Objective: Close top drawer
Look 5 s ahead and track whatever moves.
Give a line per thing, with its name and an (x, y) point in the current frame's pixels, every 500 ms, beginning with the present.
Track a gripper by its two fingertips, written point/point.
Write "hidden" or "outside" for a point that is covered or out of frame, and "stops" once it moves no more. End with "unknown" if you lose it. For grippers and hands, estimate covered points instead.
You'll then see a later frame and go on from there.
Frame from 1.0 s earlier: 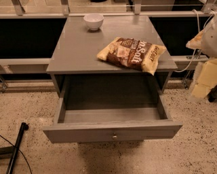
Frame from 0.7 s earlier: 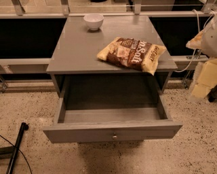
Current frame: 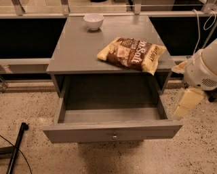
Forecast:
gray wooden drawer: (112, 107) (112, 107) (112, 107) (112, 107) (112, 107) (112, 107) (112, 107) (112, 106) (112, 103) (112, 98) (112, 96)
robot gripper: (172, 69)/(175, 118) (168, 75)/(174, 125) (160, 101)/(166, 136) (159, 127)/(160, 137) (156, 131)/(156, 135) (144, 135)/(144, 138) (136, 137)/(136, 141) (133, 136)/(133, 139) (131, 130)/(131, 133) (128, 122)/(128, 124) (126, 119)/(126, 121)

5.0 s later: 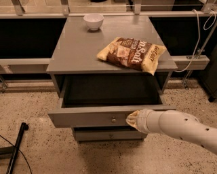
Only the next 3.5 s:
gray wooden drawer: (112, 96) (111, 94) (111, 90) (111, 87) (111, 84) (111, 82) stops
robot gripper: (126, 119)/(126, 121) (129, 116)/(128, 119) (128, 111)/(128, 114) (127, 108)/(127, 110) (125, 105)/(125, 107) (123, 103)/(123, 105) stops

